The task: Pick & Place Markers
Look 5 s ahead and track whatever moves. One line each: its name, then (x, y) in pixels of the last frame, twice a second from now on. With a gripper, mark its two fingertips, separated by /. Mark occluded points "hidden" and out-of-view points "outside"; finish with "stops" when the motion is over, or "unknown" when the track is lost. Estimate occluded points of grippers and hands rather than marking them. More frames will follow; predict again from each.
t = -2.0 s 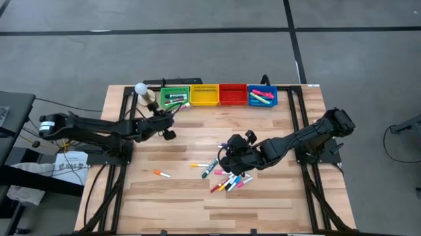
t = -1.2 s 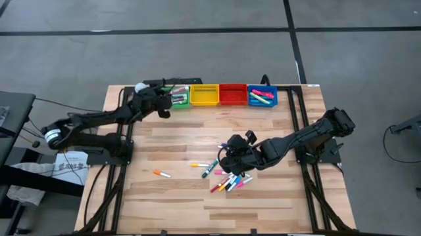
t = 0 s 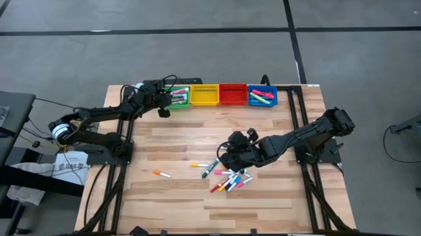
pink marker: (178, 91) (178, 89) (178, 89) (174, 98) stops
robot's left gripper: (172, 92)/(173, 95) (171, 90)/(172, 93) (171, 90)/(172, 93) (170, 88)/(172, 93) (173, 90)/(175, 96) (156, 85)/(161, 89) (165, 113)/(167, 116) (168, 111)/(168, 111) (155, 106)/(155, 106) (158, 105)/(158, 105) (176, 99)/(176, 99)
robot's right gripper: (226, 144)/(230, 140) (226, 148)/(230, 145) (226, 152)/(230, 149) (226, 153)/(230, 150) (226, 153)/(230, 150) (226, 153)/(230, 150) stops

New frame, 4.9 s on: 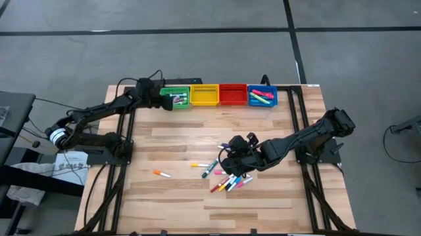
robot's left gripper: (172, 101)/(172, 101) (180, 107)/(180, 107) (163, 103)/(163, 103) (174, 108)/(174, 108) (163, 100)/(163, 100) (170, 104)/(170, 104) (189, 135)/(189, 136) (189, 145)/(189, 147) (188, 148)/(189, 150) (187, 157)/(187, 157) (185, 180)/(185, 181)

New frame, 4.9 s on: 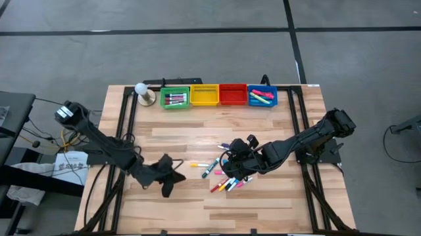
light blue marker: (230, 166) (230, 166) hidden hidden hidden hidden hidden hidden (199, 142) (197, 142) (195, 141)
robot's left gripper: (186, 178)/(186, 179) (179, 181)/(179, 182) (177, 162)/(177, 163) (177, 158)/(177, 159) (177, 159)/(177, 160) (177, 159)/(177, 160) (177, 159)/(177, 160) (177, 159)/(177, 160) (180, 153)/(180, 155) (190, 139)/(191, 145) (198, 143)/(199, 148)
robot's right gripper: (227, 153)/(230, 149) (212, 147)/(216, 144) (232, 164)/(234, 160) (234, 171)/(236, 165) (235, 168)/(237, 161) (233, 167)/(234, 161) (235, 166)/(235, 163) (236, 163)/(237, 160) (206, 152)/(207, 150) (193, 142)/(194, 139) (192, 142)/(193, 139)

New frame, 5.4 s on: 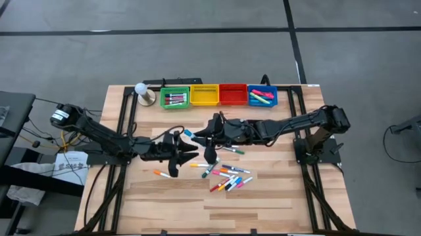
light blue marker: (193, 137) (191, 138) (189, 139) (188, 139) (189, 137) (177, 119) (170, 97) (171, 94) (172, 94) stops
robot's left gripper: (199, 149)/(199, 154) (200, 144)/(200, 149) (201, 139)/(201, 144) (201, 140)/(201, 143) (201, 139)/(201, 142) (190, 121)/(191, 124) (176, 93)/(178, 95) (177, 93)/(178, 95) (169, 94)/(171, 97) (165, 91)/(169, 96) (172, 128)/(173, 133)
robot's right gripper: (192, 140)/(193, 137) (190, 140)/(190, 137) (188, 142)/(188, 139) (187, 142)/(188, 139) (188, 148)/(189, 137) (208, 125)/(212, 115) (225, 106)/(229, 98) (221, 95)/(223, 90) (229, 101)/(231, 96) (231, 113)/(234, 109) (225, 150)/(227, 145)

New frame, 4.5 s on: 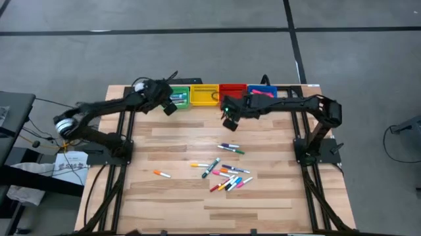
thick dark green marker: (210, 168) (210, 168) (210, 168) (210, 168) (210, 167) (210, 167) (210, 165) (208, 164) (203, 156) (198, 146) (195, 143)
robot's left gripper: (165, 91)/(169, 96) (172, 128)/(173, 133) (173, 159)/(172, 163) (185, 163)/(186, 167) (198, 171)/(199, 177) (199, 176)/(199, 182) (199, 176)/(199, 182) (199, 177)/(199, 182) (198, 167)/(199, 172) (195, 138)/(197, 142) (197, 142)/(199, 146)
robot's right gripper: (231, 113)/(234, 109) (225, 150)/(227, 145) (218, 160)/(218, 155) (214, 162)/(212, 156) (215, 165)/(212, 160) (215, 166)/(213, 162) (216, 165)/(215, 162) (216, 166)/(215, 163) (207, 158)/(207, 156) (200, 148)/(201, 146) (198, 152)/(198, 149)

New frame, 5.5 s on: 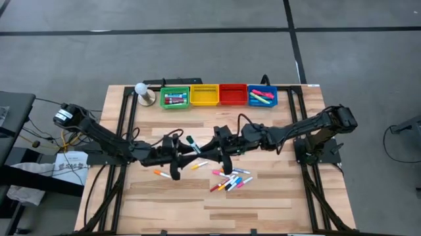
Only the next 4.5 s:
thick dark green marker: (194, 146) (194, 148) (195, 151) (195, 152) (196, 151) (196, 149) (196, 150) (200, 164) (202, 175) (202, 176)
robot's left gripper: (199, 149)/(199, 156) (190, 149)/(188, 157) (194, 155)/(193, 162) (196, 149)/(194, 159) (203, 147)/(202, 155) (202, 144)/(201, 150) (203, 147)/(202, 149) (203, 149)/(202, 151) (195, 166)/(195, 166) (193, 177)/(192, 181)
robot's right gripper: (197, 155)/(197, 152) (199, 163)/(198, 161) (199, 161)/(199, 158) (199, 161)/(199, 158) (199, 158)/(199, 155) (199, 157)/(199, 154) (200, 158)/(200, 155) (202, 165)/(202, 155) (210, 166)/(211, 158) (213, 167)/(214, 161)

